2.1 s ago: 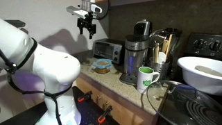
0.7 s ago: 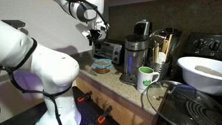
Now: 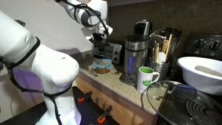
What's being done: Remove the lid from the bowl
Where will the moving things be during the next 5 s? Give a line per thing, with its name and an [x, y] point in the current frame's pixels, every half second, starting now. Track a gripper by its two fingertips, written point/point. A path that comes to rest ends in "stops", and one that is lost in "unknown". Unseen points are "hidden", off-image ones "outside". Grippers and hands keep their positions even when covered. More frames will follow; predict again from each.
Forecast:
clear lid with blue rim: [102, 64] [102, 64] [102, 64] [102, 64] [102, 64] [102, 64] [103, 63] [104, 61] [103, 58] [100, 53] [99, 43]
gripper: [100, 54]/[96, 47] [101, 59]/[98, 52] [101, 64]/[99, 57] [103, 68]/[102, 61] [106, 69]/[105, 62] [105, 69]/[104, 63] [106, 67]/[106, 65] [107, 66]/[107, 64] [106, 62]/[106, 61] [102, 56]/[102, 55] [102, 46]/[101, 45]

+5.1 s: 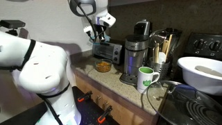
clear lid with blue rim: [99, 40] [100, 38] [102, 37] [103, 35] [105, 35] [107, 38] [109, 40] [112, 41] [115, 41] [117, 41] [117, 41]
gripper: [102, 44]/[101, 43] [103, 43]/[102, 42] [107, 40]/[106, 38] [109, 38]/[108, 37] [111, 38]/[110, 37] [111, 42]/[110, 41] [113, 44]/[113, 43] [116, 43]/[115, 42] [118, 43]/[118, 42] [120, 43]/[119, 42] [120, 43]/[119, 40]

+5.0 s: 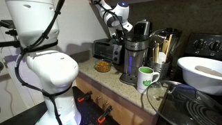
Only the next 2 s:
gripper: [120, 43]/[119, 40] [121, 43]/[118, 36] [115, 41]/[111, 34] [108, 37]/[103, 30] [103, 34]/[98, 27]

